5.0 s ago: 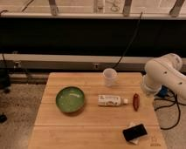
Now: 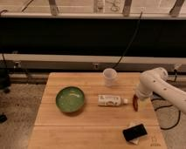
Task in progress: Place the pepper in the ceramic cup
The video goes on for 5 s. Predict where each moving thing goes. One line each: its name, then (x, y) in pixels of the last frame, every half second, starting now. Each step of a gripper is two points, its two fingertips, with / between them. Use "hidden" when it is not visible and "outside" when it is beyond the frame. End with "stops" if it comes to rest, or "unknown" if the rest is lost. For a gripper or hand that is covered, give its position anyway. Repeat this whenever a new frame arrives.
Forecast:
red pepper: (135, 102) (135, 102) (135, 100) (134, 98) (134, 97) (133, 95) (133, 93) (132, 91) (132, 90) (131, 88) (130, 86)
robot's right gripper: (138, 110)/(131, 92) (139, 110)/(129, 93) (142, 109)/(128, 94) (143, 109)/(128, 96) (139, 106)/(132, 100) (137, 102)/(136, 101) (136, 101)/(135, 101) (136, 98)/(135, 97) (134, 92)/(133, 92) (132, 90)/(131, 89) (130, 87)/(129, 86)

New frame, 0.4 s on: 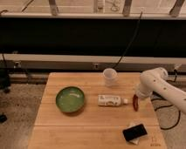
red pepper: (135, 102) (135, 100) (134, 99) (134, 97) (133, 95) (133, 94) (132, 92) (132, 90) (131, 88) (131, 87) (129, 85)
robot's right gripper: (139, 110)/(130, 92) (141, 110)/(129, 94) (142, 109)/(128, 96) (140, 107)/(131, 99) (136, 103)/(135, 102) (137, 102)/(136, 101) (136, 98)/(135, 97) (135, 94)/(133, 93) (132, 91)/(131, 90) (130, 87)/(129, 86) (128, 84)/(127, 83)

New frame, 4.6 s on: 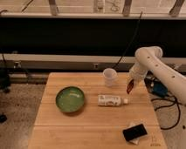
red pepper: (130, 86) (129, 85) (127, 83) (126, 82) (124, 81) (123, 79) (121, 78) (120, 76) (118, 75) (117, 73) (115, 72)
robot's right gripper: (130, 87)/(129, 86) (127, 84)/(126, 83) (125, 82)/(124, 81) (123, 80)/(122, 79) (121, 78)/(120, 77) (120, 76)/(119, 75) (118, 75)/(117, 74) (117, 73)/(116, 73) (116, 73)/(115, 72) (115, 73)/(114, 72) (114, 72)/(113, 72)

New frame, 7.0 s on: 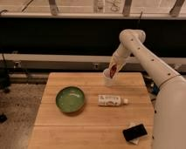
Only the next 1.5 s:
red pepper: (113, 71) (112, 71) (111, 72) (110, 75)
robot's right gripper: (113, 72)/(112, 71) (114, 74)/(107, 70) (118, 76)/(102, 68) (118, 76)/(102, 67)

